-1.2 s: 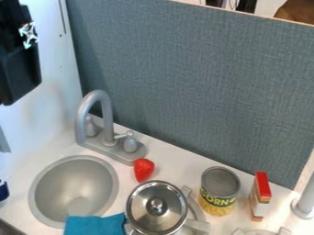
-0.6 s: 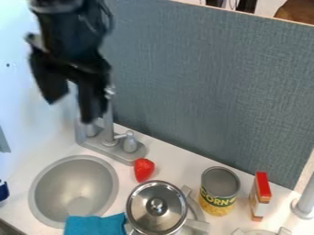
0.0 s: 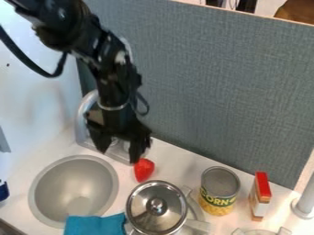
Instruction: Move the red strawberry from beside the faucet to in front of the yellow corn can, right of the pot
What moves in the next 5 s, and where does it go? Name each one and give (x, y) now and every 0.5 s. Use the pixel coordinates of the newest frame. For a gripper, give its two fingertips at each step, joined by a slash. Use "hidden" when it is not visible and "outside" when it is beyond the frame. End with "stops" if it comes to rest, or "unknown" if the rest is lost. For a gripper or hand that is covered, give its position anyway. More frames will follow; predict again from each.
red strawberry: (144, 170) (144, 170) (144, 170) (144, 170) (143, 170) (142, 170) (141, 170) (141, 162) (168, 171) (198, 190) (216, 222)
black robot gripper: (103, 151)/(134, 162) (110, 154)/(137, 165) (114, 155)/(140, 165) (117, 156)/(142, 166) (122, 159)/(145, 169) (126, 163)/(150, 175) (127, 170)/(150, 179) (128, 164)/(150, 170) (153, 172)/(178, 181) (182, 189)/(210, 201) (199, 221)/(229, 233)

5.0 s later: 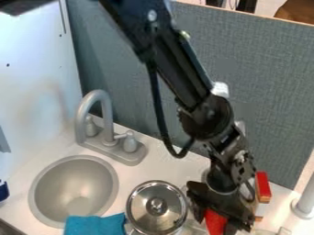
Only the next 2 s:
red strawberry: (216, 222) (218, 229) (219, 230) (219, 231) (219, 233)
black robot gripper: (199, 221)/(229, 233) (203, 228)/(231, 233) (204, 228)/(233, 233) (202, 224)/(233, 233) (200, 219)/(234, 233)

